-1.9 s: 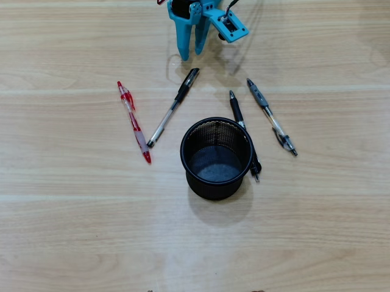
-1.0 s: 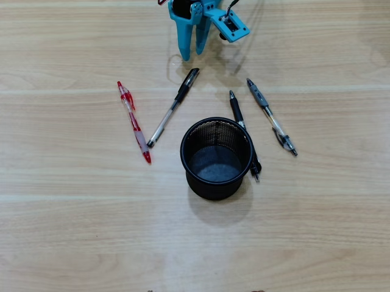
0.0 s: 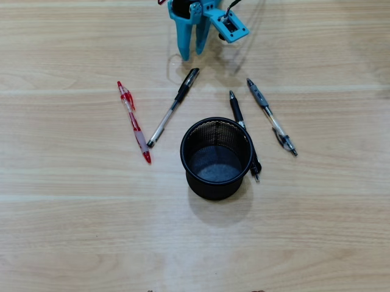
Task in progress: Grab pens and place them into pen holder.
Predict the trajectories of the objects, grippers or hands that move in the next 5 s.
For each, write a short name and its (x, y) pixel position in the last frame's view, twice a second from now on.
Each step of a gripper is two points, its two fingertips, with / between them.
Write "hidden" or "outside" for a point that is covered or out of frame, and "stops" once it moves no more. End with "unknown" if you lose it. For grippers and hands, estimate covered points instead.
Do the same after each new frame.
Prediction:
red pen: (134, 122) (134, 122) (134, 122) (135, 122) (66, 84) (216, 126) (223, 163) stops
clear pen with black cap: (173, 108) (173, 108) (173, 108) (173, 108) (213, 81) stops
gripper: (199, 53)/(192, 57) (175, 79)/(154, 87) (146, 109)/(123, 117) (145, 112)/(137, 116) (68, 91)/(63, 91) (217, 133)/(211, 134) (225, 169)/(221, 170) (225, 162)/(212, 165) (192, 53)/(174, 60) (217, 65)/(203, 78) (215, 61)/(202, 74)

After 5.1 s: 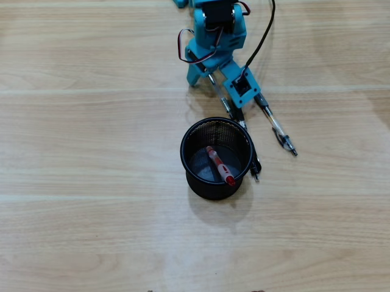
red pen: (221, 165) (221, 165) (221, 165) (221, 165) (217, 166) (212, 167) stops
clear pen with black cap: (213, 82) (209, 75) (205, 68) (220, 105) (232, 153) (224, 167) stops
black click pen: (246, 135) (249, 133) (252, 130) (253, 130) (253, 130) (253, 130) (253, 130) (253, 130) (254, 129) (268, 114) (271, 109)
grey click pen: (272, 117) (276, 117) (279, 116) stops
gripper: (216, 67)/(203, 79) (210, 81)/(207, 83) (179, 66)/(175, 66) (258, 129)/(254, 130) (233, 156)/(225, 157) (241, 123)/(222, 126) (254, 64)/(243, 69) (258, 97)/(238, 106) (263, 112)/(243, 121) (258, 104)/(254, 105) (258, 105)/(253, 106)

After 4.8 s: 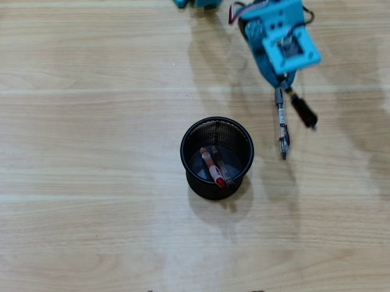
red pen: (212, 167) (212, 167) (216, 170) stops
black click pen: (288, 91) (246, 136) (208, 165) (198, 166) stops
grey click pen: (281, 116) (281, 116) (281, 116) (281, 116) (281, 116) (281, 116) (278, 116) (292, 111) (238, 135) (236, 144) (234, 154)
gripper: (286, 88)/(281, 90) (253, 145)/(247, 146) (224, 153)/(214, 154) (246, 141)/(229, 143) (291, 87)/(270, 95) (284, 92)/(264, 98) (293, 102)/(278, 107) (291, 106)/(287, 107) (241, 140)/(236, 141) (233, 140)/(219, 141) (233, 89)/(224, 90)

